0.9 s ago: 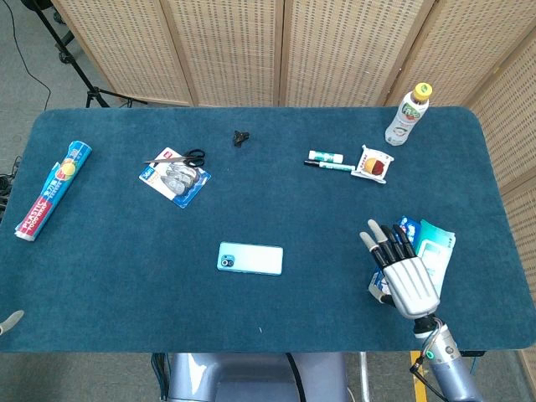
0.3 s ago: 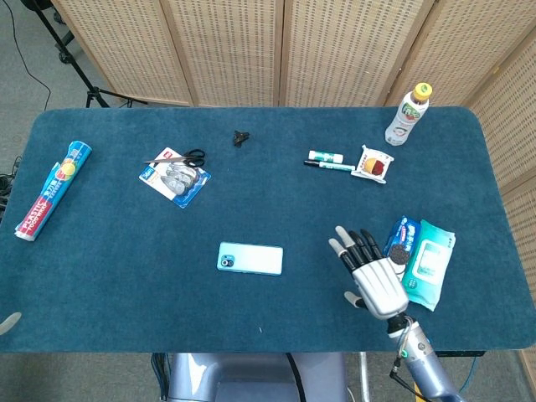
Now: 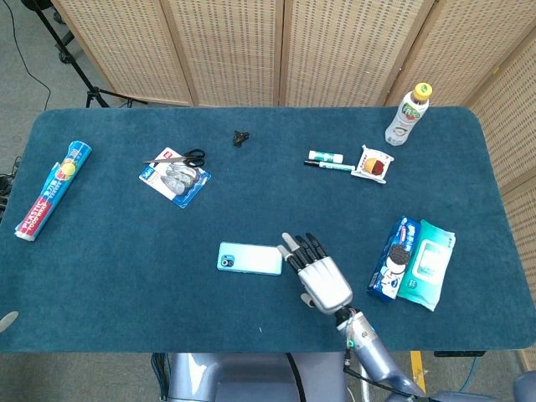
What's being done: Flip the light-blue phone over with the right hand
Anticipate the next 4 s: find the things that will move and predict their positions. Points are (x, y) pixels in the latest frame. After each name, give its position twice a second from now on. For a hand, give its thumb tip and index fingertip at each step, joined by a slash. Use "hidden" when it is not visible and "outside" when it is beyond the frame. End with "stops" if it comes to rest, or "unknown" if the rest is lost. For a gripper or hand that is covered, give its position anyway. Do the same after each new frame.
light-blue phone: (250, 259) (250, 259) (250, 259) (250, 259) (250, 259) (247, 248) (247, 232) (251, 221) (251, 219)
right robot hand: (302, 296)/(279, 247) (263, 277)/(239, 239) (253, 273)/(229, 239) (252, 273)/(229, 240) (252, 272)/(232, 243) (251, 260)/(234, 238) (254, 236)/(241, 218) (261, 218)/(251, 191) (307, 235)/(288, 190)

